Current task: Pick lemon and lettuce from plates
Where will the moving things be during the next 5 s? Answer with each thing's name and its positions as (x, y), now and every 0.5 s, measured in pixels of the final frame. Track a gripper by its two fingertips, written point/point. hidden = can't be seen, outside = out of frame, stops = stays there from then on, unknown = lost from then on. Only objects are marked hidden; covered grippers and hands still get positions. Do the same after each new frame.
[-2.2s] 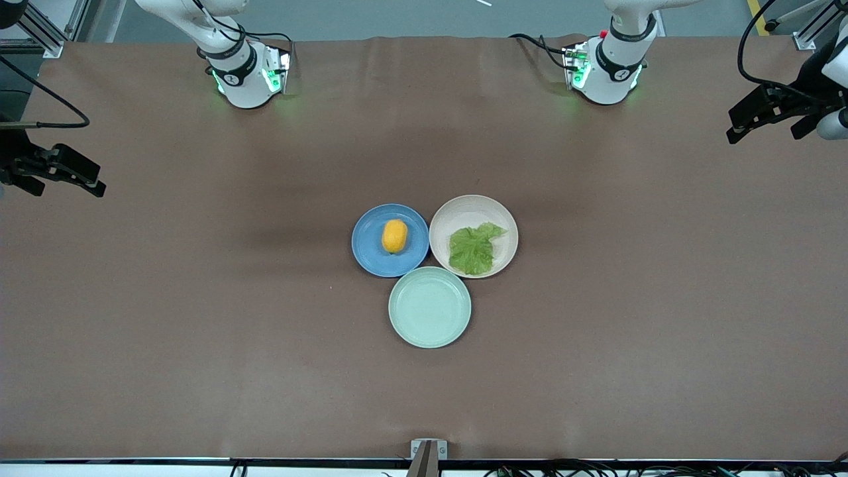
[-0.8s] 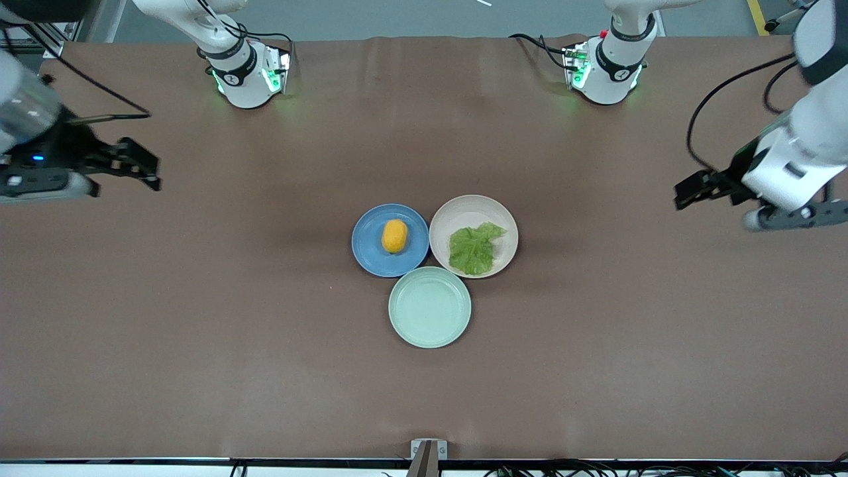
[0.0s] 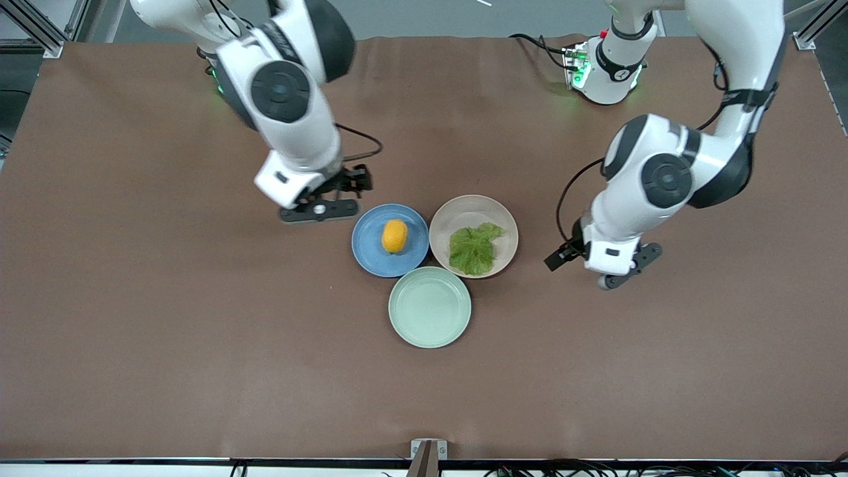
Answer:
yellow lemon: (395, 237) (395, 237) (395, 237) (395, 237) (395, 237) (388, 238) (328, 235) (209, 239) (169, 262) (179, 275) (183, 277)
green lettuce leaf: (474, 248) (474, 248) (474, 248) (474, 248) (474, 248) (474, 248) (483, 251) (535, 262) (588, 273) (609, 276) (614, 278)
robot's left gripper: (554, 264)/(585, 242) (508, 262)/(529, 236) (485, 253)/(500, 229) (480, 253)/(494, 230) (480, 256)/(492, 234) (482, 251)/(487, 243) (486, 252)/(487, 250) (546, 265)/(546, 263) (610, 274)/(610, 272) (624, 277)/(625, 275) (625, 280)/(628, 271)
robot's right gripper: (309, 198)/(355, 193) (370, 217)/(409, 216) (377, 231)/(413, 232) (376, 237)/(411, 238) (378, 238)/(408, 239) (382, 240)/(405, 241) (321, 230)/(348, 231) (183, 241)/(210, 240) (162, 269)/(185, 268) (171, 279)/(193, 279) (170, 281)/(197, 281)

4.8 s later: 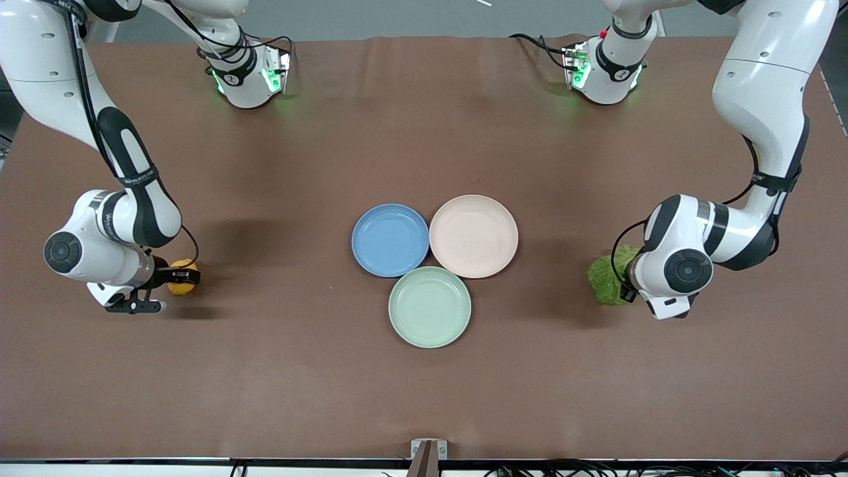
robot's left gripper: (627, 277)/(628, 275) (626, 292)/(637, 267) (652, 282)/(676, 244) (673, 257)/(710, 225) (694, 210)/(745, 184) (725, 182)/(780, 164) (741, 171)/(800, 161) (733, 172)/(791, 165) (721, 169)/(779, 166) (717, 163)/(774, 160) (720, 162)/(778, 159)
robot's right gripper: (173, 280)/(195, 280) (154, 279)/(190, 278) (94, 224)/(139, 220) (57, 177)/(111, 173) (75, 167)/(129, 163) (76, 162)/(129, 157) (58, 154)/(113, 151) (52, 153)/(108, 150) (52, 153)/(108, 150) (51, 153)/(107, 150) (34, 157)/(93, 156)

